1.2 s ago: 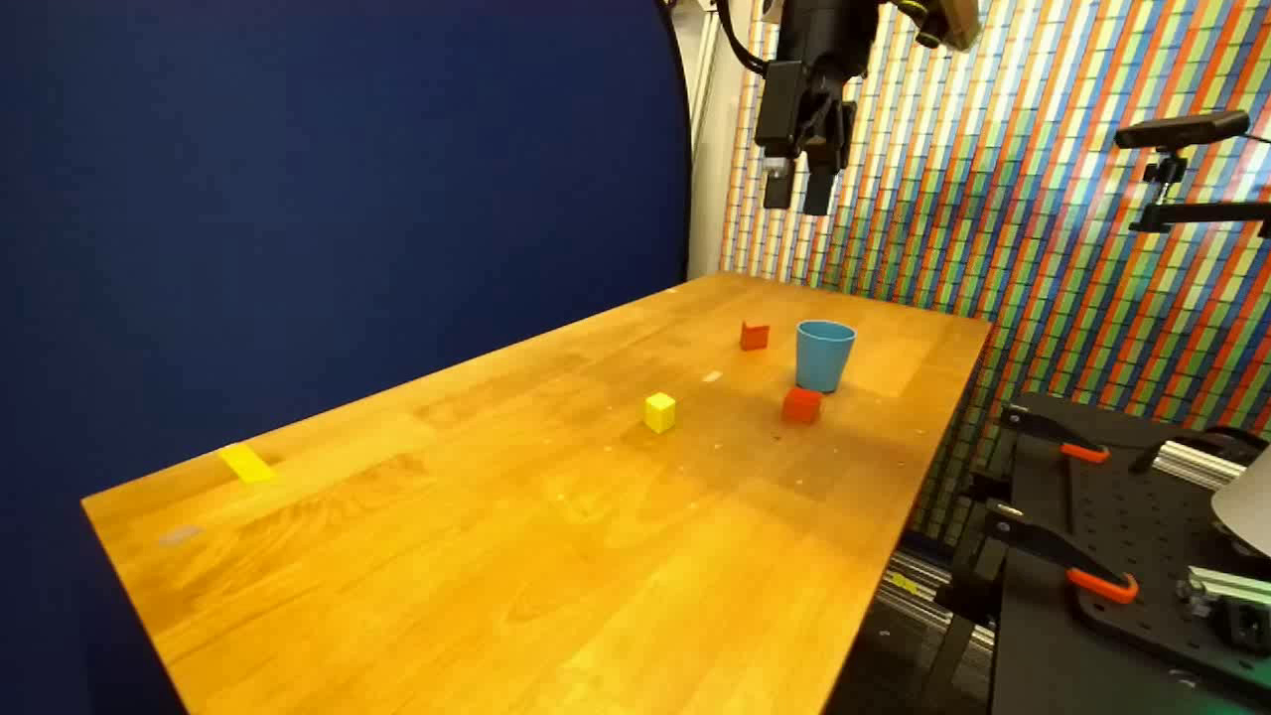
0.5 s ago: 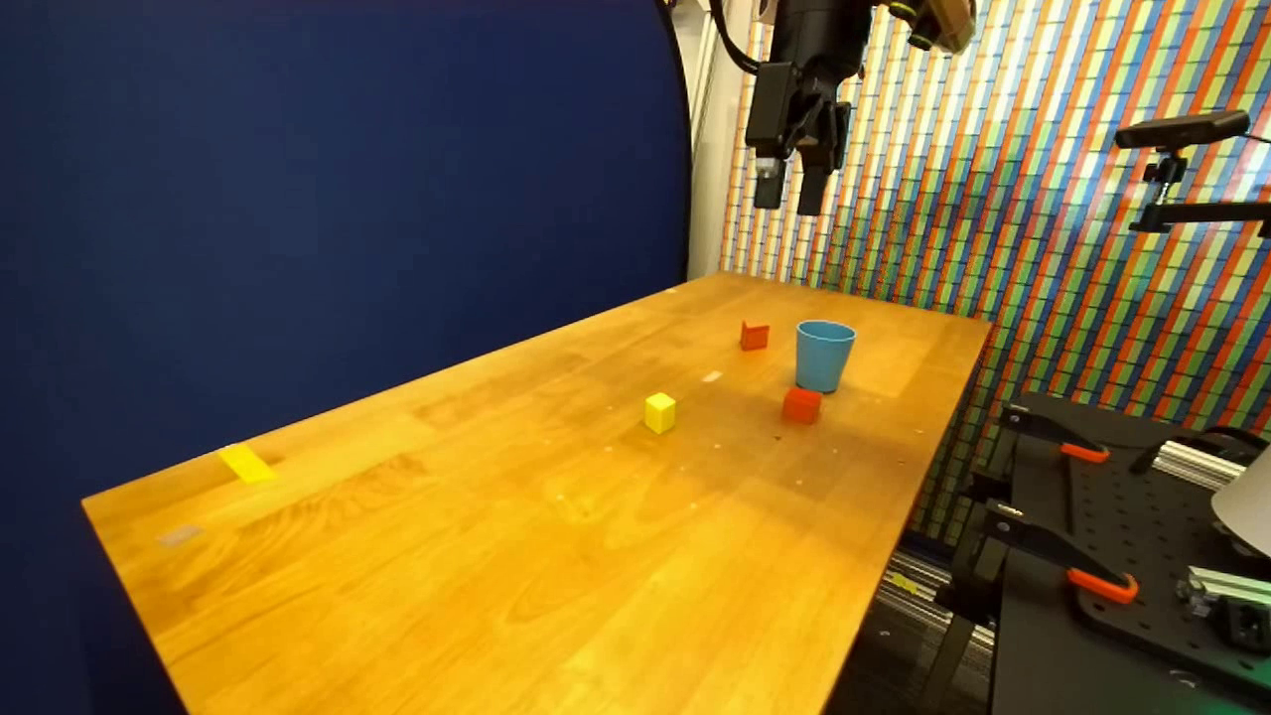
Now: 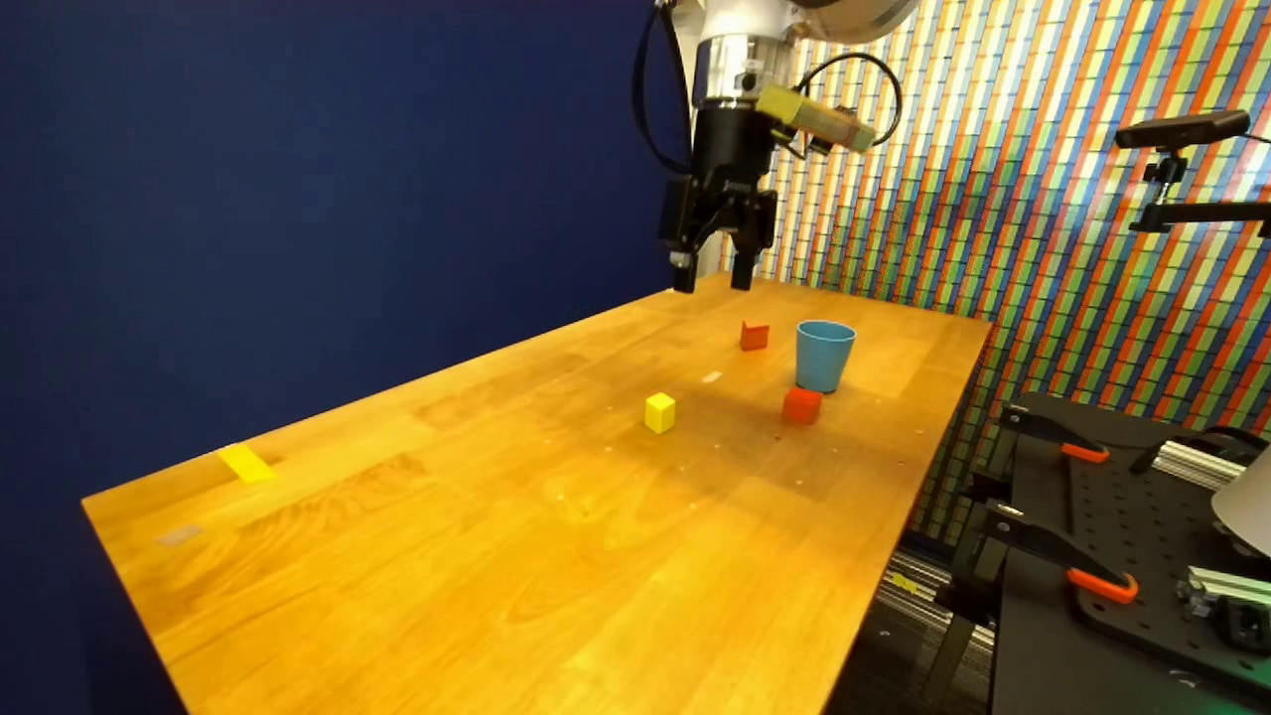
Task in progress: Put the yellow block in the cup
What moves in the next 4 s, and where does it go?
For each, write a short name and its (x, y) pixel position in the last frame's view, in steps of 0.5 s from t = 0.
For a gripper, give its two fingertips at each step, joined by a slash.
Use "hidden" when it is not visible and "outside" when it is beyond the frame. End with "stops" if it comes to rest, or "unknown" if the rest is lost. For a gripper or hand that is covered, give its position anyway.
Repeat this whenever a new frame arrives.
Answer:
yellow block: (659, 413) (659, 413) (659, 413) (659, 414) (652, 417) (660, 399) (703, 312) (759, 308) (806, 317)
gripper: (739, 288)/(687, 291) (685, 363)/(630, 374) (665, 403)/(609, 419) (671, 421)/(608, 433) (665, 432)/(625, 437) (673, 415)/(648, 417) (714, 329)/(689, 326) (769, 321)/(744, 315) (817, 335)/(793, 326)

